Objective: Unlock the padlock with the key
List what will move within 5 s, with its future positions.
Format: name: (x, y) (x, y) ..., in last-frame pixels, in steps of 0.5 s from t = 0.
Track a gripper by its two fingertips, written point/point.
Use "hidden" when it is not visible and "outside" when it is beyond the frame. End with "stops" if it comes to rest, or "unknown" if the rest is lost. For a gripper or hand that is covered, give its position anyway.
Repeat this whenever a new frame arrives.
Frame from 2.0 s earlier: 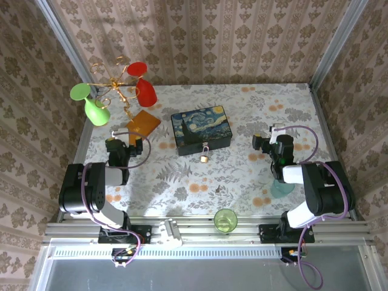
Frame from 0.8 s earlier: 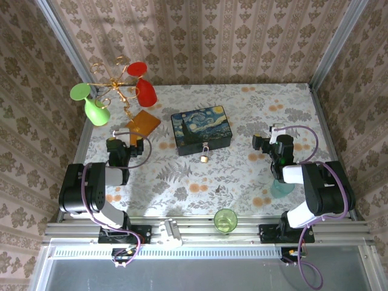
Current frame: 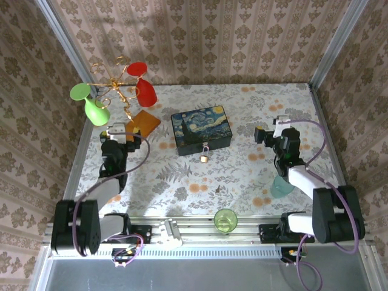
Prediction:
small metal key: (218, 189) (218, 189) (218, 189) (218, 189) (218, 189) hidden hidden hidden hidden hidden (210, 178)
robot's left gripper: (111, 130)/(134, 129) (151, 131)/(170, 132) (185, 148)/(199, 151) (189, 156)/(204, 160) (185, 162)/(201, 166) (182, 165)/(197, 168) (183, 166)/(198, 170) (182, 169)/(197, 172) (186, 169)/(199, 173) (197, 157)/(205, 161) (209, 163)/(214, 165)
robot's right gripper: (260, 127)/(281, 126) (236, 132)/(255, 128) (217, 151)/(232, 151) (217, 175)/(232, 169) (222, 184)/(235, 179) (215, 192)/(226, 187) (217, 191)/(226, 188) (219, 189)/(220, 189) (225, 186)/(225, 185) (218, 182)/(218, 181) (214, 182)/(214, 182)

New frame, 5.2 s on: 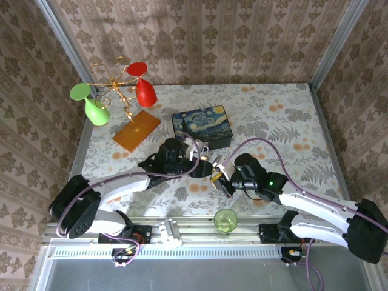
small metal key: (210, 178) (210, 176) (210, 175) (210, 171) (209, 160) (207, 152) (204, 147) (202, 146) (202, 148) (203, 155) (203, 158)
robot's left gripper: (211, 166)/(216, 168) (213, 169)/(216, 169) (214, 171)/(214, 171) (212, 166)/(212, 166) (208, 153)/(209, 153) (208, 146)/(208, 146) (204, 144)/(204, 144) (203, 142)/(203, 142) (198, 140)/(203, 145) (200, 144)/(203, 149) (199, 151)/(204, 159)
robot's right gripper: (212, 181)/(212, 180) (212, 177)/(212, 177) (212, 176)/(213, 175) (212, 178)/(219, 170) (214, 164)/(220, 158) (209, 152)/(210, 149) (207, 149)/(208, 147) (203, 150)/(203, 147) (203, 148)/(203, 148) (205, 157)/(205, 157) (207, 160)/(207, 160)

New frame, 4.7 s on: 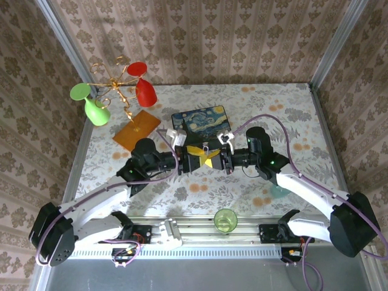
small metal key: (204, 158) (203, 157) (203, 157) (202, 158) (202, 158) (202, 157) (202, 156) (203, 156) (206, 156) (214, 156) (224, 158)
robot's left gripper: (204, 152)/(206, 157) (198, 152)/(202, 157) (204, 158)/(205, 161) (203, 158)/(203, 159) (202, 157)/(202, 158) (202, 154)/(202, 154) (201, 153)/(201, 154) (204, 155)/(204, 155) (204, 154)/(204, 155) (186, 141)/(201, 146) (194, 156)/(209, 159)
robot's right gripper: (205, 160)/(206, 160) (206, 161)/(207, 160) (206, 160)/(206, 159) (205, 160)/(205, 160) (205, 160)/(205, 160) (203, 158)/(204, 154) (206, 156)/(206, 153) (206, 157)/(206, 155) (207, 155)/(207, 155) (216, 157)/(216, 157) (227, 159)/(227, 159)

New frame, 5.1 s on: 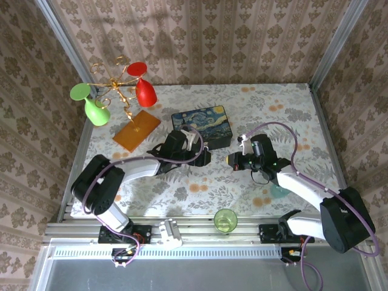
brass padlock: (204, 156) (204, 156) (205, 155) (205, 155) (206, 154) (207, 153) (205, 152) (202, 149) (202, 147) (201, 145) (200, 143)
small metal key: (226, 159) (229, 161) (229, 162) (230, 164) (229, 166) (228, 165) (222, 164) (215, 162) (211, 159) (210, 156) (208, 153)
robot's left gripper: (195, 154)/(210, 157) (200, 155)/(211, 157) (205, 153)/(213, 155) (206, 155)/(212, 156) (209, 155)/(212, 155) (209, 155)/(212, 156) (206, 155)/(207, 154) (206, 152)/(207, 151) (206, 149)/(207, 148) (205, 148)/(206, 147) (204, 146)/(205, 145)
robot's right gripper: (227, 158)/(228, 158) (230, 162)/(231, 162) (231, 164)/(231, 164) (231, 165)/(231, 165) (230, 165)/(231, 166) (230, 167)/(231, 167) (224, 167)/(224, 167) (217, 162)/(217, 162) (213, 159)/(214, 159) (212, 156)/(213, 157) (210, 154)/(210, 154)

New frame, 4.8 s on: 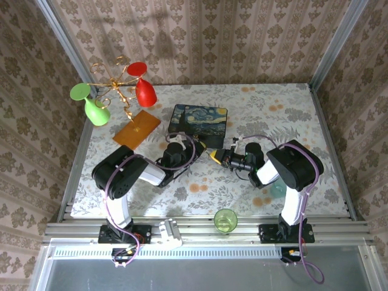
robot's right gripper: (211, 154)/(211, 154) (209, 153)/(209, 154) (210, 152)/(210, 153) (210, 152)/(211, 152) (210, 150)/(210, 151) (211, 149)/(211, 149) (211, 151)/(211, 151) (210, 155)/(210, 155) (213, 158)/(213, 158) (219, 154)/(220, 157) (214, 158)/(218, 162)

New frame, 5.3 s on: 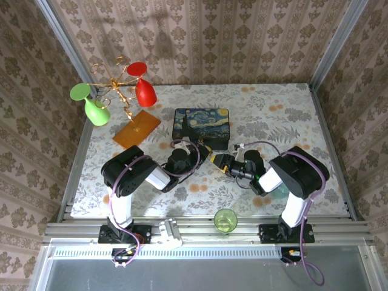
small metal key: (211, 155) (212, 150) (210, 152) (212, 156) hidden hidden hidden hidden (202, 158) stops
robot's left gripper: (209, 150)/(210, 148) (211, 144)/(211, 143) (207, 146)/(207, 145) (205, 149)/(208, 146) (194, 154)/(199, 149) (191, 159)/(195, 156) (191, 159)/(195, 156) (192, 152)/(196, 149) (182, 149)/(188, 147) (181, 151)/(187, 149) (183, 152)/(189, 151)
robot's right gripper: (211, 159)/(216, 163) (210, 154)/(213, 159) (218, 151)/(223, 154) (218, 156)/(226, 158) (210, 161)/(220, 161) (210, 160)/(216, 159) (213, 159)/(213, 159) (226, 173)/(234, 172) (209, 151)/(218, 150) (209, 154)/(217, 153) (217, 159)/(220, 158)

